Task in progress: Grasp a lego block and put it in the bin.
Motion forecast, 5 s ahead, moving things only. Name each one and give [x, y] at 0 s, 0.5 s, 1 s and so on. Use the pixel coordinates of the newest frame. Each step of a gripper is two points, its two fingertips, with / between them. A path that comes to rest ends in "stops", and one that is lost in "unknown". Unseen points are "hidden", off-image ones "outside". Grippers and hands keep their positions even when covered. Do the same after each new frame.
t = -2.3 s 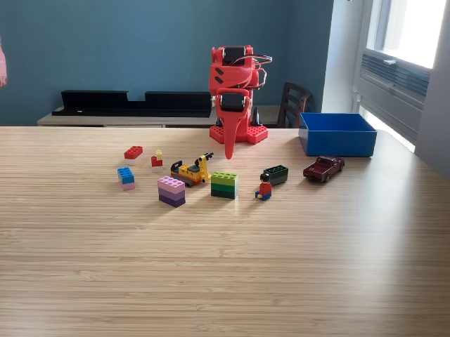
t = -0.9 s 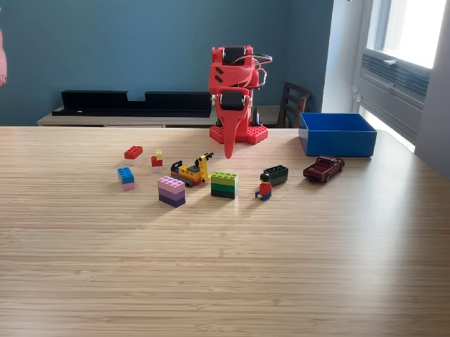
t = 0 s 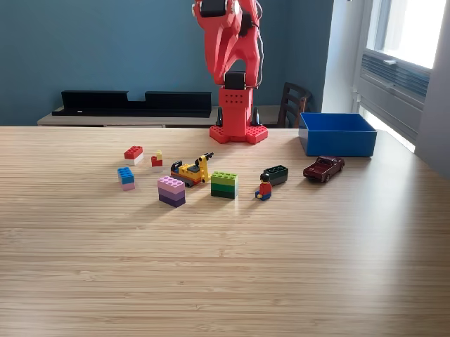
pink and purple lego stack: [172, 191] [172, 191] [172, 191] [172, 191] [172, 191] [174, 191] [186, 179] [234, 122] [301, 86] [343, 88] [337, 110]
gripper: [215, 82]/[211, 78] [182, 118]/[164, 115] [164, 147]/[146, 148] [177, 174]/[154, 181] [183, 189]/[161, 200] [176, 193]/[170, 196] [176, 195]/[170, 197] [186, 149]/[181, 151] [308, 87]/[311, 87] [348, 96]/[353, 97] [328, 104]/[333, 105]

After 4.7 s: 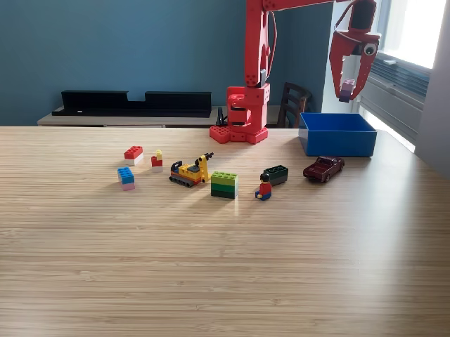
pink and purple lego stack: [346, 91] [330, 124] hidden hidden hidden hidden hidden hidden hidden hidden hidden
gripper: [341, 99]/[347, 100] [326, 105]/[340, 109] [333, 104]/[333, 104] [310, 105]/[310, 105] [272, 108]/[272, 108] [264, 108]/[264, 108] [242, 112]/[242, 112] [243, 114]/[243, 114] [259, 127]/[259, 127] [263, 153]/[276, 165] [267, 173]/[280, 181]

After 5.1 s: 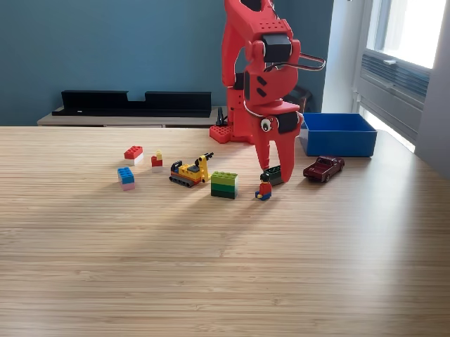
dark green and grey lego block: [276, 175] [282, 157] [289, 139] [312, 118] [340, 102] [340, 99] hidden hidden hidden hidden hidden
gripper: [268, 176]/[280, 183] [272, 181]/[280, 186] [275, 172]/[279, 174] [317, 122]/[322, 123] [339, 106]/[345, 107] [334, 104]/[340, 105] [338, 105]/[353, 108] [302, 112]/[302, 112] [263, 129]/[263, 129] [263, 131]/[263, 131] [247, 136]/[247, 136]

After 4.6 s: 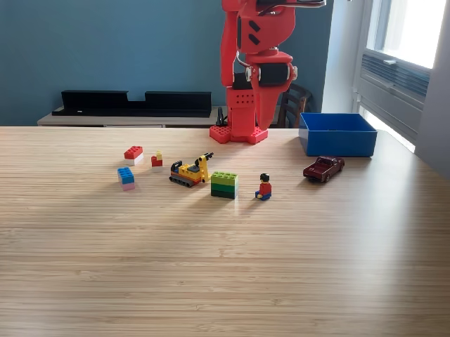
blue and pink lego block: [126, 178] [126, 178] [126, 178] [126, 178] [126, 178] [124, 176] [121, 171] [133, 163] [201, 141] [269, 118] [324, 100]
gripper: [264, 131]/[264, 131] [235, 137]/[235, 137] [150, 132]/[150, 132] [136, 144]/[118, 143] [134, 150]/[111, 149] [135, 175]/[110, 178] [130, 183]/[122, 184] [120, 169]/[114, 170] [148, 136]/[142, 138] [273, 104]/[274, 105] [321, 104]/[326, 105]

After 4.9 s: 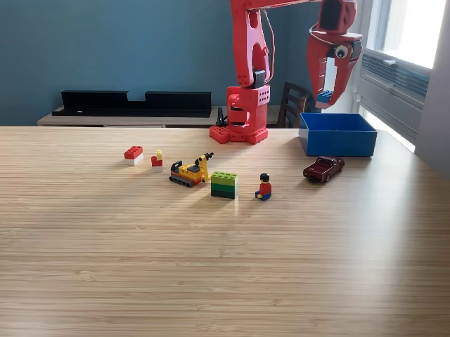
gripper: [321, 104]/[326, 105] [322, 101]/[328, 102] [321, 104]/[337, 107] [299, 110]/[299, 110] [276, 113]/[276, 113] [267, 115]/[268, 115] [232, 121]/[232, 121] [197, 145]/[190, 146] [202, 162]/[185, 166] [196, 168]/[180, 172] [190, 173]/[176, 176]

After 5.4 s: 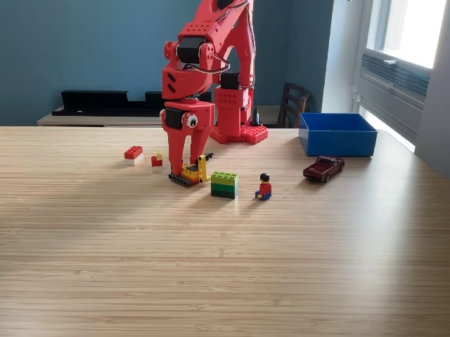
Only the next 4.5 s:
yellow lego excavator: [191, 172] [192, 171] [188, 145] [247, 116] [319, 102] [340, 89] [338, 95] [342, 99] [345, 109] [342, 125]
gripper: [190, 175]/[181, 176] [193, 172]/[184, 174] [189, 149]/[180, 151] [235, 120]/[233, 123] [314, 107]/[322, 110] [331, 96]/[342, 97] [332, 103]/[342, 103] [334, 104]/[344, 104] [338, 117]/[353, 121] [350, 113]/[352, 114]

